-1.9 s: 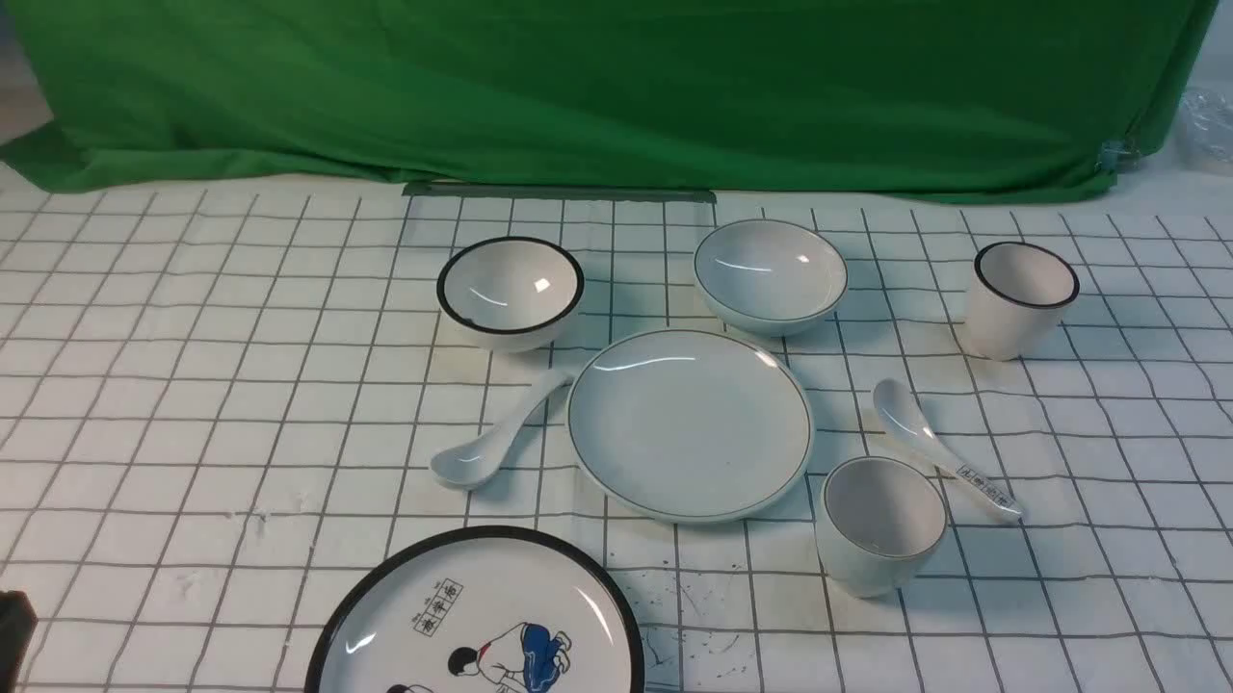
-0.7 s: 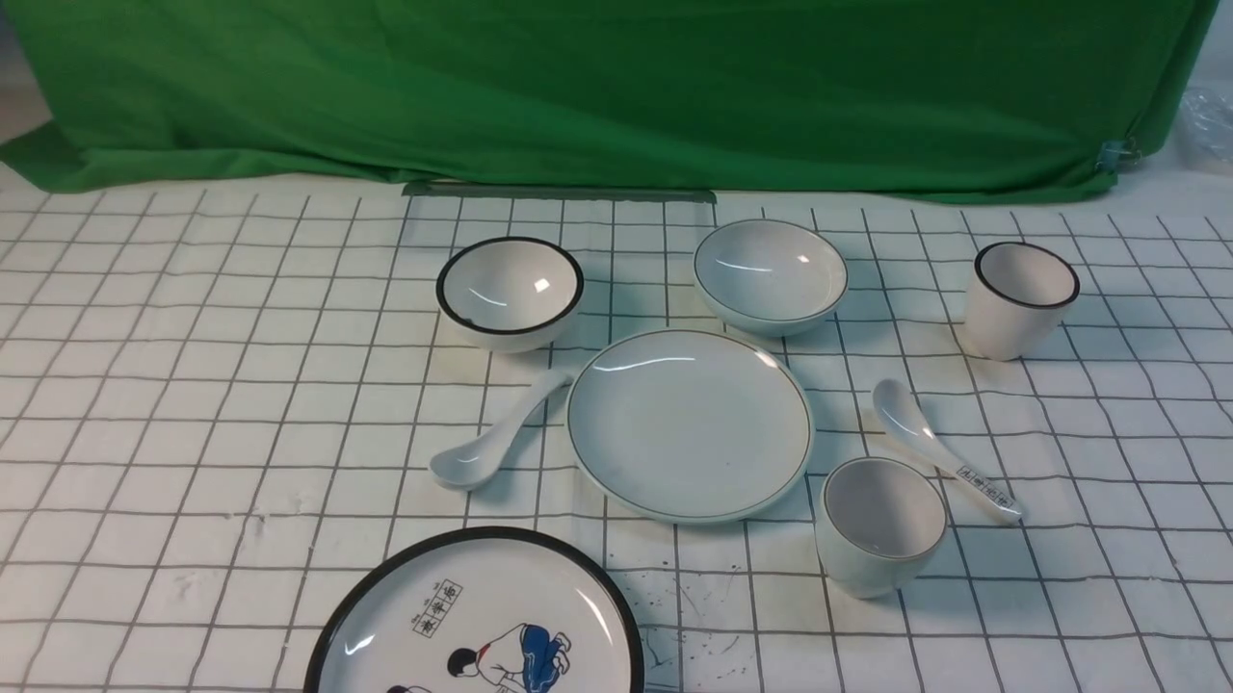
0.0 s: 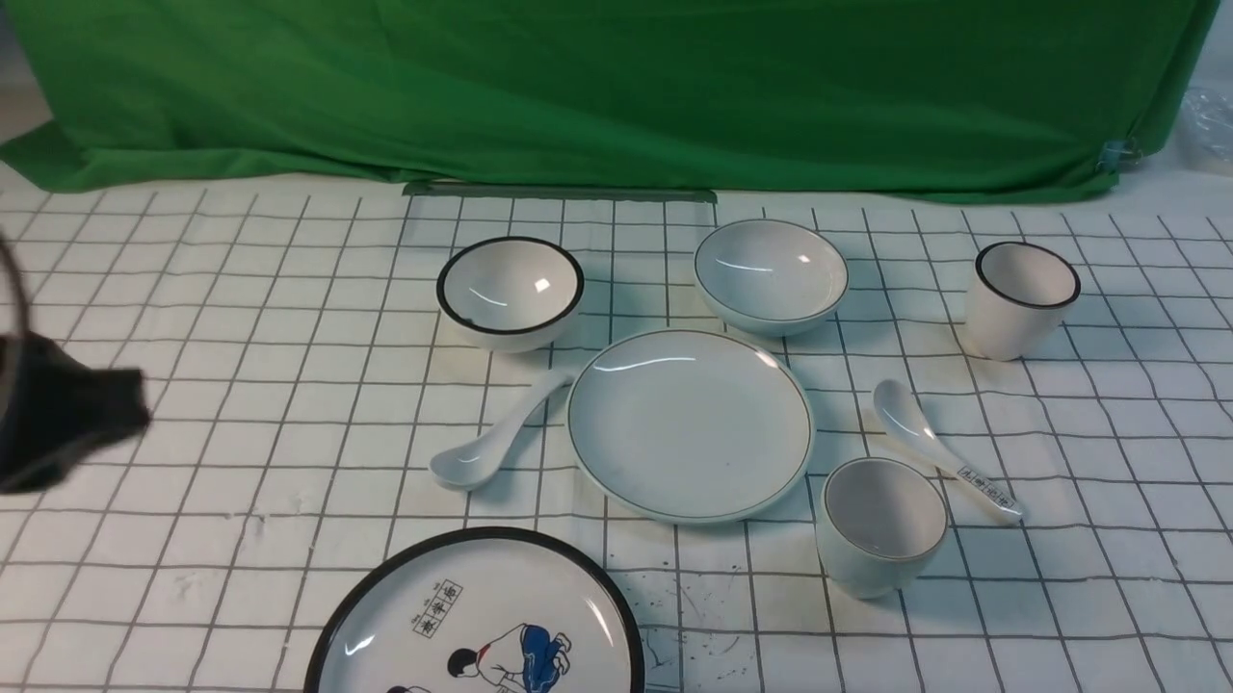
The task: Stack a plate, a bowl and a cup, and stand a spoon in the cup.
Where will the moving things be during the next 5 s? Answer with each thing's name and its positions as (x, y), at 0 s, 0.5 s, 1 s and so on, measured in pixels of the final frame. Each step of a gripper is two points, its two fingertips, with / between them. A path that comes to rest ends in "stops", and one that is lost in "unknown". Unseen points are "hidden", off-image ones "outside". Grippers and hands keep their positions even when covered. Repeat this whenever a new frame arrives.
pale bowl with thin rim: (769, 277) (769, 277) (769, 277) (774, 254) (782, 197) (711, 362) (697, 398) stops
pale cup with thin rim: (880, 526) (880, 526) (880, 526) (880, 526) (880, 526) (880, 526) (880, 526) (880, 526) (866, 484) (774, 343) (701, 381)
robot's left gripper: (108, 390)/(109, 390) (215, 507)/(216, 507) (213, 515)/(214, 515) (212, 509)/(213, 510) (211, 487)/(212, 487) (210, 477)/(211, 477) (219, 483)/(220, 483) (224, 478)/(225, 478) (223, 474)/(224, 474) (223, 466)/(224, 466) (224, 463)/(225, 463)
robot's right gripper: outside (1026, 156)/(1061, 153) (826, 246)/(881, 240) (837, 266)/(846, 265) (845, 197)/(855, 196) (769, 341)/(779, 338) (749, 373)/(810, 360) (904, 424)/(979, 393) (913, 485)/(928, 478) (797, 305)/(808, 301) (730, 353)/(762, 343)

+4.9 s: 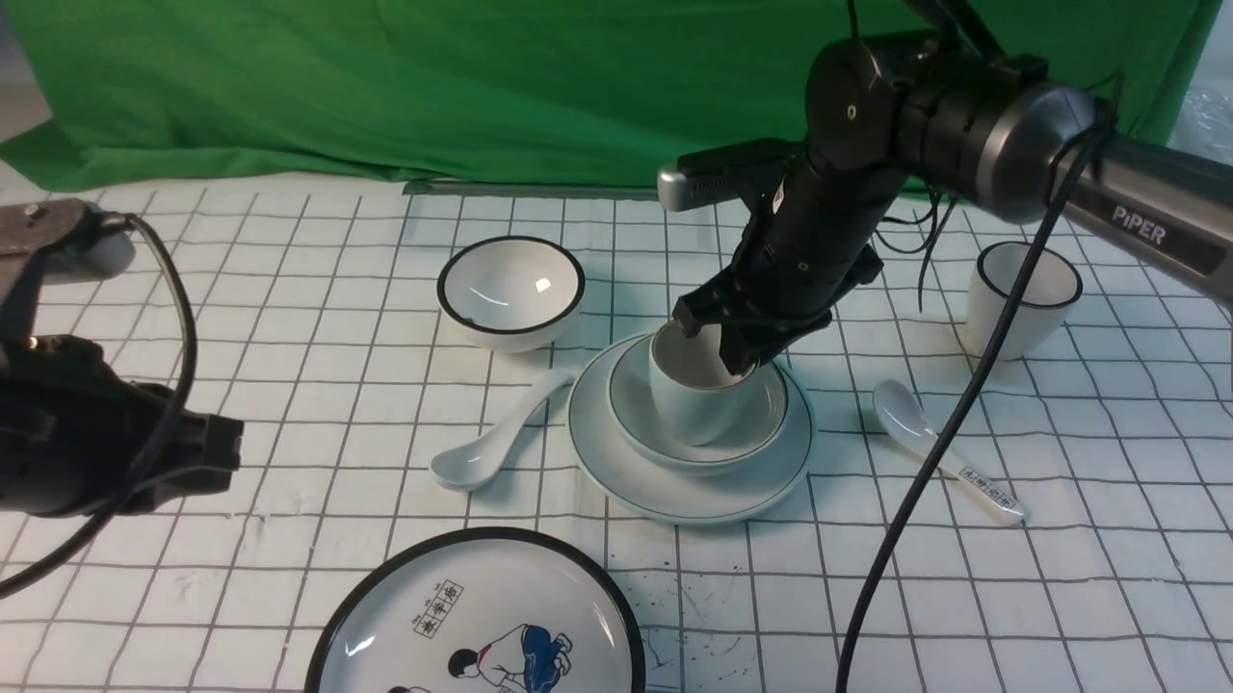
plain white ceramic spoon: (495, 435) (495, 435) (495, 435) (494, 436) (475, 448) (592, 209) (687, 178) (733, 226) (725, 285) (721, 328) (721, 337)
robot's left gripper: (223, 464)/(224, 464) (299, 373)/(299, 373) (537, 382)/(539, 383) (516, 407)/(569, 428) (530, 425)/(544, 431) (603, 176)/(623, 180) (756, 118)/(777, 124) (784, 204)/(802, 212) (774, 257)/(797, 266) (740, 235)/(775, 250) (436, 274)/(436, 274)
robot's right gripper: (738, 356)/(758, 350) (764, 222)/(823, 199) (1152, 126)/(1157, 123) outside outside outside outside outside outside outside outside

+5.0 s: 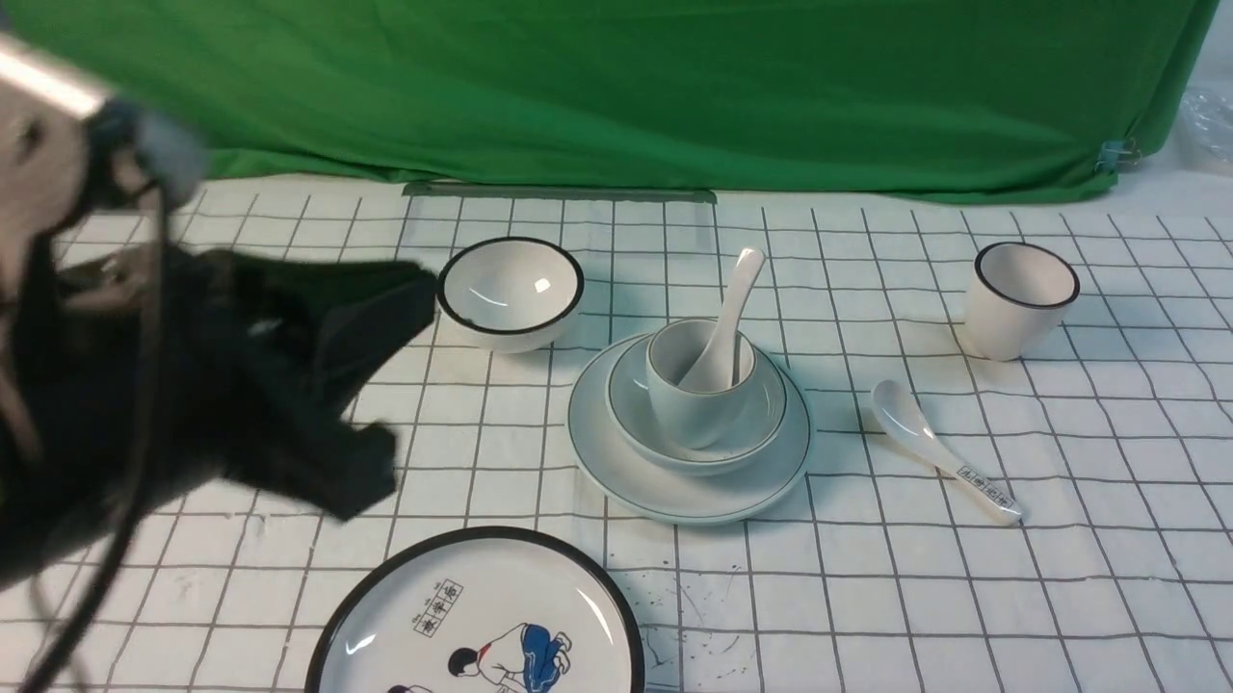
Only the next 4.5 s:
robot's left gripper: (436, 274)/(436, 274) (214, 500)/(214, 500) (208, 498)/(208, 499) outside (17, 622)/(18, 622) stops

